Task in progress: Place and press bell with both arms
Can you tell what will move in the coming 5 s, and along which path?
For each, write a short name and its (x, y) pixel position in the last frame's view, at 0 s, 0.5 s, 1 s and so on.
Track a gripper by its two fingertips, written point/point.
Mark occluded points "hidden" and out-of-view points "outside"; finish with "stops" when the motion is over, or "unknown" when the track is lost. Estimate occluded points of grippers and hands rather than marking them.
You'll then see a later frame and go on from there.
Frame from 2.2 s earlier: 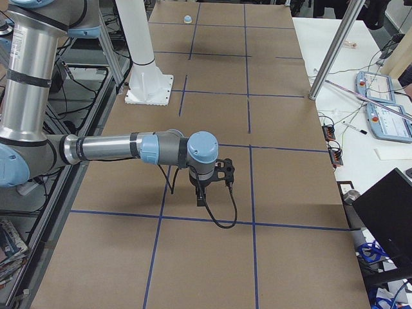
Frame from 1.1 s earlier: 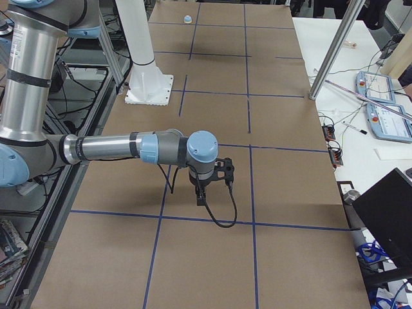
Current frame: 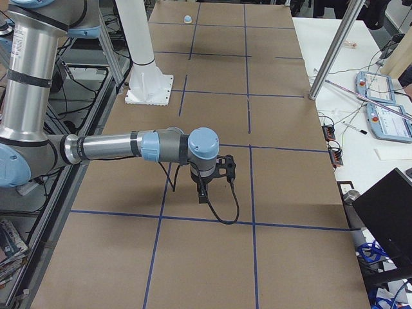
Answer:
small blue and white bell: (187, 19) (187, 19) (187, 19) (187, 19) (187, 19) (188, 19) (192, 21) (197, 25) (211, 38) (224, 52) (230, 66)
robot's left gripper: outside/(225, 0) (217, 3)/(216, 8) (203, 13)/(201, 19) (195, 18)/(193, 23) (191, 19)/(188, 24) (189, 19)/(186, 24) (188, 22)/(186, 25) (197, 27)/(195, 29) (212, 37)/(210, 39) (226, 51)/(225, 54) (232, 73)/(232, 78)

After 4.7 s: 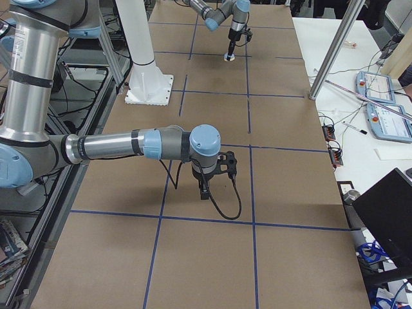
small blue and white bell: (229, 57) (230, 71) (232, 86) (233, 90) stops
robot's left gripper: (229, 58)/(228, 62) (231, 78)/(231, 83) (232, 86)/(232, 93) (232, 88)/(232, 94) (235, 85)/(235, 94) (243, 73)/(245, 81) (243, 51)/(244, 56) (238, 34)/(237, 40) (236, 28)/(235, 33) stops
robot's right gripper: (202, 173)/(204, 195) (202, 173)/(204, 195) (201, 173)/(203, 195) (202, 172)/(203, 194) (202, 170)/(204, 192) (210, 160)/(212, 181) (235, 113)/(236, 131) (238, 77)/(235, 90) (238, 78)/(236, 85) (234, 86)/(234, 87) (234, 89)/(234, 89)

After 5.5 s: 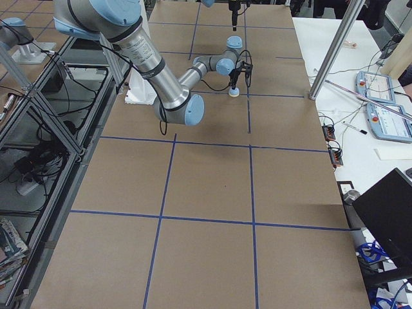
robot's left gripper: (235, 26)/(234, 32) (235, 26)/(234, 32) (235, 25)/(233, 31) (236, 12)/(232, 18) outside/(226, 3) outside/(219, 1) outside/(215, 2) outside/(219, 1) outside/(220, 0) stops
robot's right gripper: (233, 90)/(233, 90) (237, 85)/(237, 85) (236, 97)/(235, 99) (232, 119)/(229, 133) (220, 157)/(219, 177) (201, 189)/(202, 212) (199, 179)/(200, 201) (198, 171)/(199, 193) (199, 172)/(200, 193) (198, 175)/(199, 197) (197, 178)/(198, 199)

